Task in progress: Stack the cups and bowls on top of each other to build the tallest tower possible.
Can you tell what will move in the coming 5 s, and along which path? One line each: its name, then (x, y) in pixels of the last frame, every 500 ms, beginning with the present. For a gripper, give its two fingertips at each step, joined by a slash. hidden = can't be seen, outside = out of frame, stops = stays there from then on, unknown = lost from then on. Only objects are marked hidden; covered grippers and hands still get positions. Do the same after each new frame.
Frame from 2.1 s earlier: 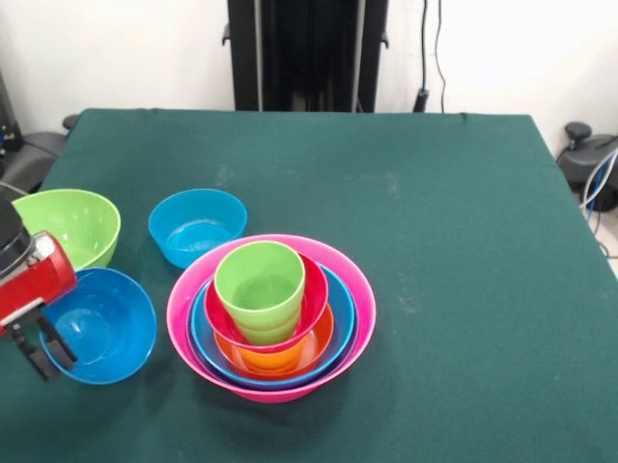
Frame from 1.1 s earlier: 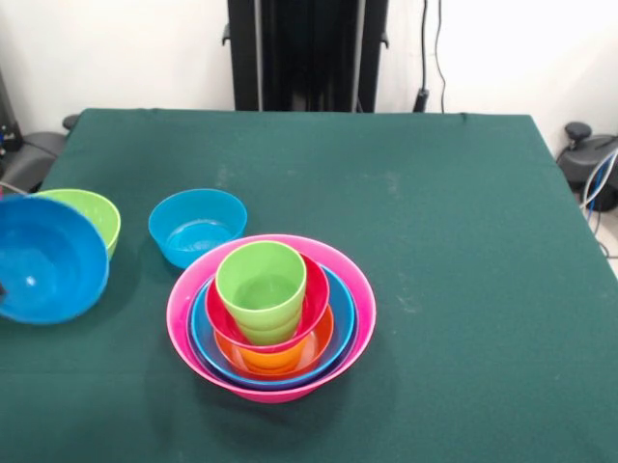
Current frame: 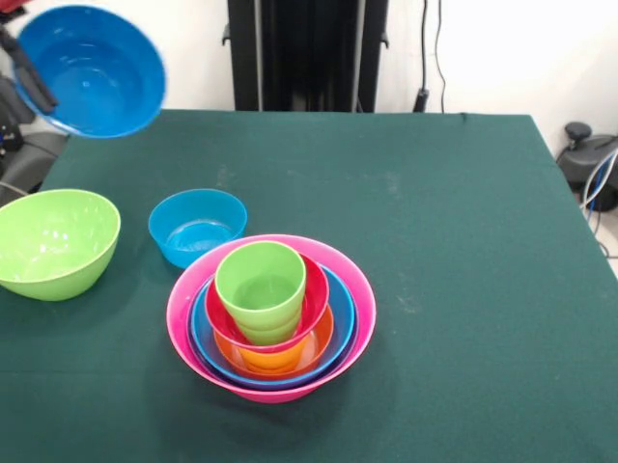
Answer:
blue bowl: (90, 71) (168, 86) (233, 93) (306, 82) (355, 77) (352, 73) (317, 66) (293, 47) (323, 46) (345, 79) (346, 105)
gripper: (44, 107)/(44, 107) (125, 124)/(125, 124) (197, 135)/(197, 135) (271, 125)/(271, 125) (331, 126)/(331, 126) (353, 127)/(353, 127) (301, 112)/(301, 112) (268, 72)/(268, 72) (310, 50)/(310, 50) (339, 85)/(339, 85) (333, 116)/(333, 116)

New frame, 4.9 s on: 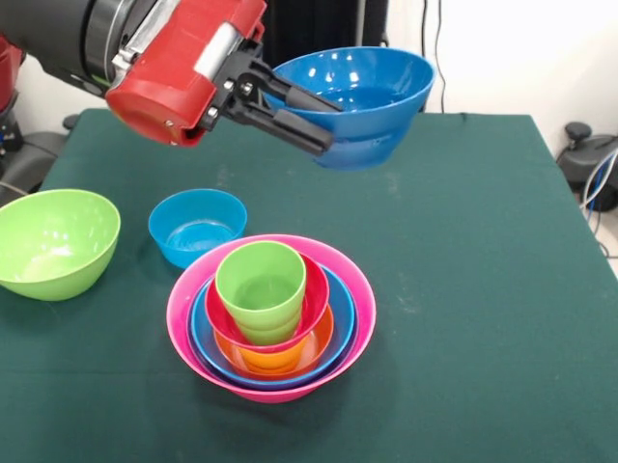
blue bowl: (349, 104) (337, 110) (323, 113) (302, 131) (290, 154) (295, 162) (296, 170) (289, 179) (289, 183) (276, 195) (276, 211)
gripper: (335, 115)/(335, 115) (319, 119)/(319, 119) (309, 114)/(309, 114) (293, 128)/(293, 128) (277, 153)/(277, 153) (285, 165)/(285, 165) (288, 174)/(288, 174) (280, 179)/(280, 179) (282, 182)/(282, 182) (263, 200)/(263, 200) (260, 219)/(260, 219)

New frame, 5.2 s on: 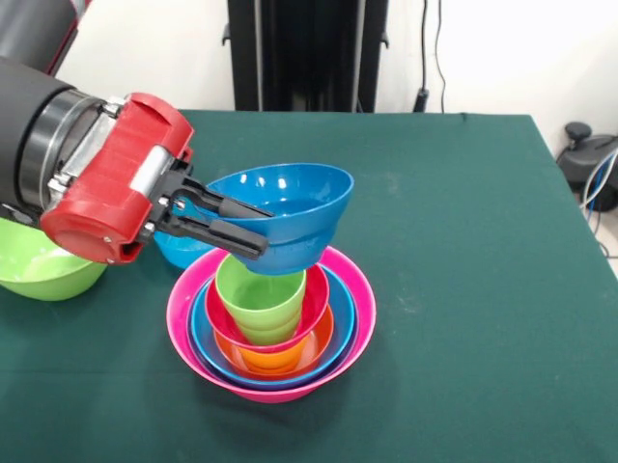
blue bowl: (276, 216) (284, 237) (286, 249) (284, 250) (265, 246) (246, 242) (236, 243) (233, 245) (225, 250) (201, 254) (184, 250)
green cup: (261, 291) (261, 291) (261, 291) (261, 291) (261, 290) (258, 287) (253, 286) (251, 286) (247, 288) (239, 291) (229, 289)
small crimson bowl: (267, 304) (267, 304) (267, 304) (267, 304) (267, 304) (266, 303) (265, 301) (264, 300) (261, 301) (258, 300) (248, 300)
gripper: (264, 219)/(264, 219) (279, 236)/(279, 236) (289, 259)/(289, 259) (289, 259)/(289, 259) (273, 262)/(273, 262) (255, 259)/(255, 259) (238, 260)/(238, 260) (238, 263)/(238, 263) (238, 263)/(237, 265) (242, 243)/(231, 290) (233, 242)/(222, 288)

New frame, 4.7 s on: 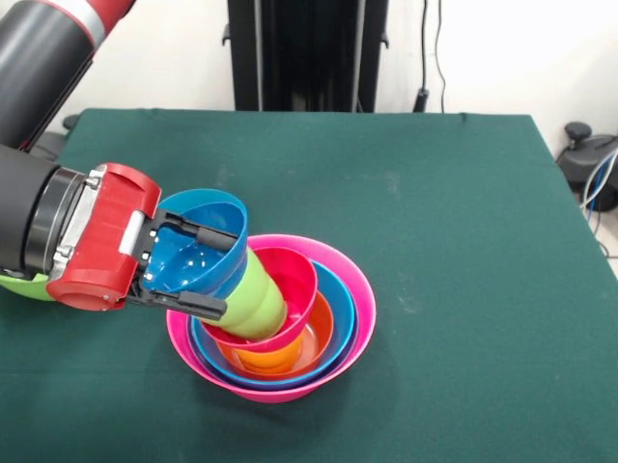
blue bowl: (193, 254) (180, 248) (172, 245) (191, 227) (203, 219) (217, 214) (246, 205) (272, 204) (300, 211) (310, 221) (290, 226)
green cup: (237, 291) (225, 288) (218, 286) (239, 289) (249, 289) (254, 290) (256, 290) (265, 286) stops
small crimson bowl: (257, 300) (245, 300) (238, 300) (258, 301) (263, 301) (264, 301) (266, 301) (275, 301) stops
orange cup: (267, 335) (259, 334) (255, 333) (267, 334) (269, 335) (270, 335) (272, 335) (277, 334) stops
gripper: (235, 243)/(223, 290) (219, 220)/(208, 265) (183, 237)/(183, 237) (190, 235)/(190, 235) (196, 234)/(196, 234) (222, 222)/(222, 222) (260, 219)/(260, 219) (284, 219)/(284, 219) (316, 236)/(316, 236) (319, 241)/(319, 241) (285, 241)/(285, 241)

